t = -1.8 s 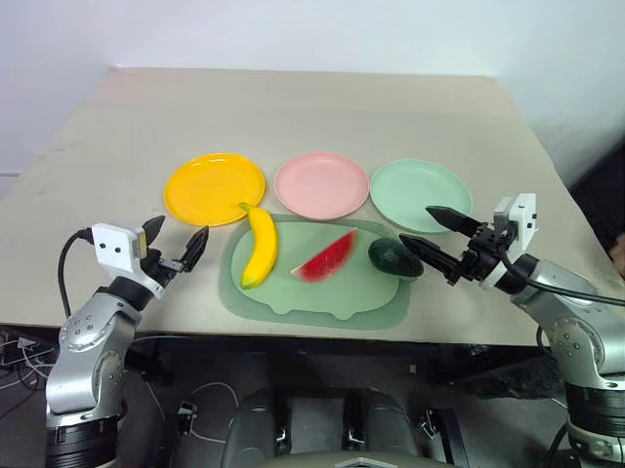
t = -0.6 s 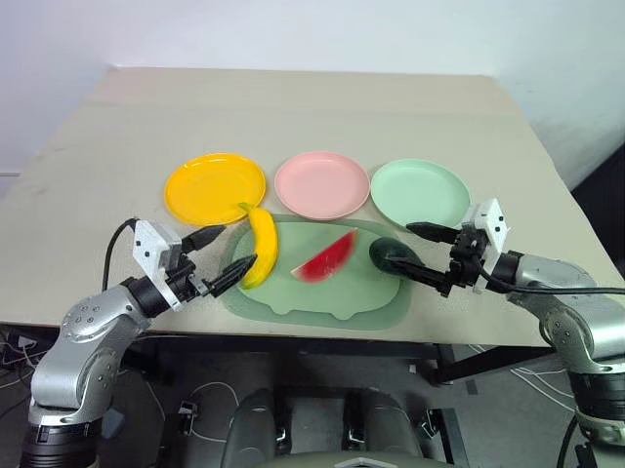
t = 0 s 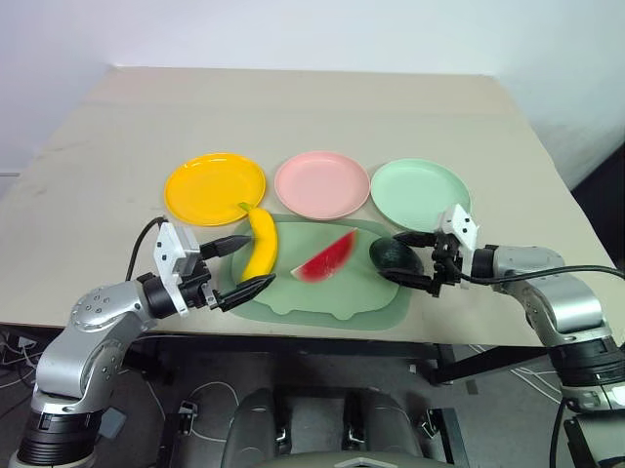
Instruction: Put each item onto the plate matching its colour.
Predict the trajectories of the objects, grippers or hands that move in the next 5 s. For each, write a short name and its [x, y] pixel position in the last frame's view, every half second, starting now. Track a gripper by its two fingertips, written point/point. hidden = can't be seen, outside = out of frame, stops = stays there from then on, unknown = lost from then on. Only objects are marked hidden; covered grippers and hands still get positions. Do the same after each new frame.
dark green avocado: [395, 257] [397, 217] [406, 190] [418, 188] [419, 190] [419, 190] hidden hidden hidden [416, 190] [414, 190]
red watermelon slice: [327, 258] [325, 258] [323, 258] [323, 258] [323, 258] [323, 258] [324, 259] [323, 257] [319, 255] [310, 202] [306, 189]
left gripper: [252, 237]/[276, 275] [249, 236]/[274, 273] [244, 238]/[270, 274] [236, 243]/[262, 276] [230, 241]/[257, 275] [232, 239]/[260, 272] [236, 239]/[264, 272] [236, 235]/[266, 267] [236, 234]/[267, 267] [234, 238]/[263, 270] [233, 232]/[264, 264]
right gripper: [392, 237]/[378, 272] [394, 200]/[382, 229] [403, 176]/[390, 198] [418, 166]/[398, 185] [391, 180]/[376, 211] [327, 227]/[338, 270] [307, 242]/[327, 281] [308, 243]/[327, 275] [311, 245]/[324, 271] [306, 192]/[308, 223] [301, 181]/[303, 209]

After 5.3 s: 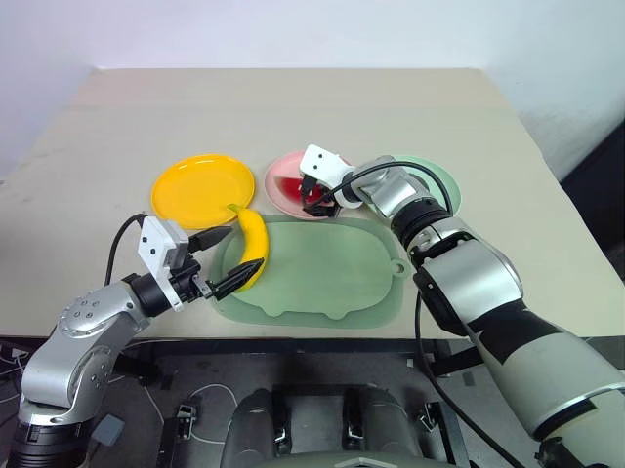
red watermelon slice: [305, 190] [305, 190] [308, 190] [313, 189] [319, 189] stops
yellow banana: [253, 248] [253, 248] [256, 247] [259, 247] [261, 247] [261, 247] [261, 247] [261, 245] [211, 205] [204, 188] [215, 185]
left gripper: [233, 227]/[265, 258] [234, 231]/[266, 262] [225, 227]/[257, 253] [217, 223]/[252, 243] [215, 218]/[254, 232] [224, 228]/[267, 235] [232, 239]/[280, 239] [246, 245]/[276, 247] [199, 208]/[231, 208] [192, 188]/[221, 186] [192, 182]/[234, 181]
right gripper: [299, 182]/[303, 208] [314, 148]/[299, 180] [329, 156]/[311, 191] [346, 190]/[328, 227] [358, 210]/[338, 248] [364, 207]/[344, 244] [371, 204]/[351, 241] [374, 202]/[353, 239] [375, 204]/[353, 239] [372, 202]/[351, 236] [374, 201]/[351, 234]

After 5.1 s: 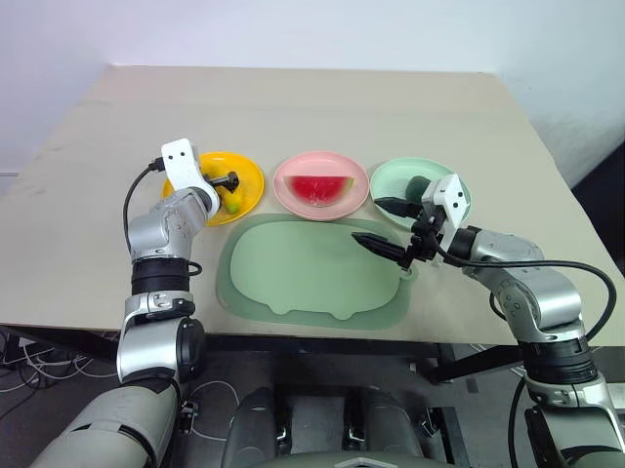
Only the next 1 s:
left gripper: [191, 181]/[236, 179] [220, 195]/[258, 211] [238, 208]/[268, 239]

